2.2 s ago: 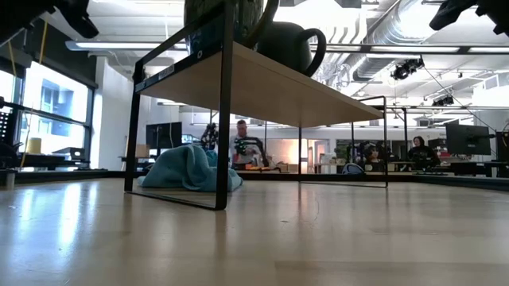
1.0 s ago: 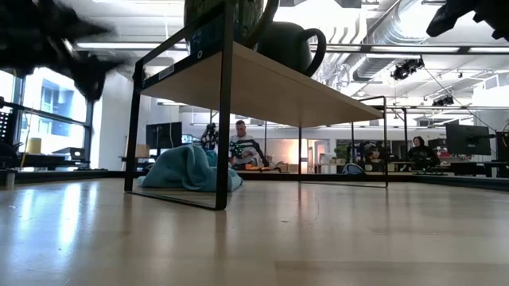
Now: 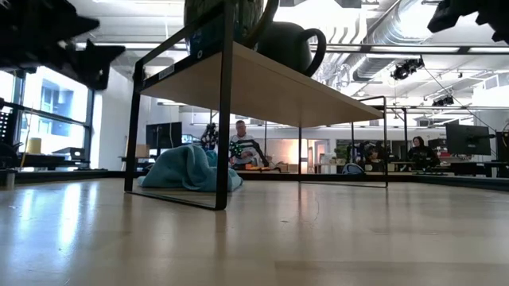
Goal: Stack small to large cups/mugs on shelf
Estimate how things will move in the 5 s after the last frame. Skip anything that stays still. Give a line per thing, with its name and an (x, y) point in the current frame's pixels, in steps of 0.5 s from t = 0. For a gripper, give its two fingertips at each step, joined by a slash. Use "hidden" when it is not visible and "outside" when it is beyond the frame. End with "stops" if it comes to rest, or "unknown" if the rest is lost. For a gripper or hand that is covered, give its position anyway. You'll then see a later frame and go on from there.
robot's left gripper: (126, 41)/(104, 17) outside outside outside (126, 22)/outside (123, 40)/(99, 21) (130, 54)/(111, 36) (130, 55)/(112, 36) (123, 44)/(98, 20) stops
robot's right gripper: outside outside outside outside outside outside outside outside outside outside (457, 3)/(435, 15)

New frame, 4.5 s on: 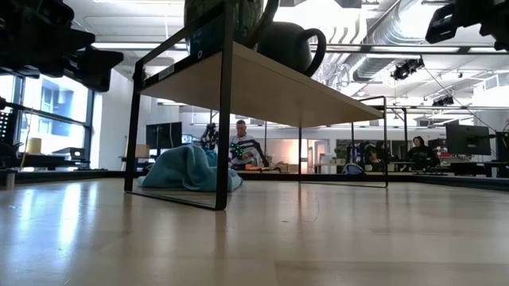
robot's left gripper: (123, 42)/(98, 24) (123, 42)/(98, 23) (123, 42)/(98, 23) (123, 42)/(98, 23) (123, 43)/(98, 23) (123, 43)/(98, 23) (127, 36)/(105, 20) (129, 50)/(110, 38) stops
robot's right gripper: outside outside/(435, 10) (451, 34)/(430, 47) (428, 56)/(414, 65) stops

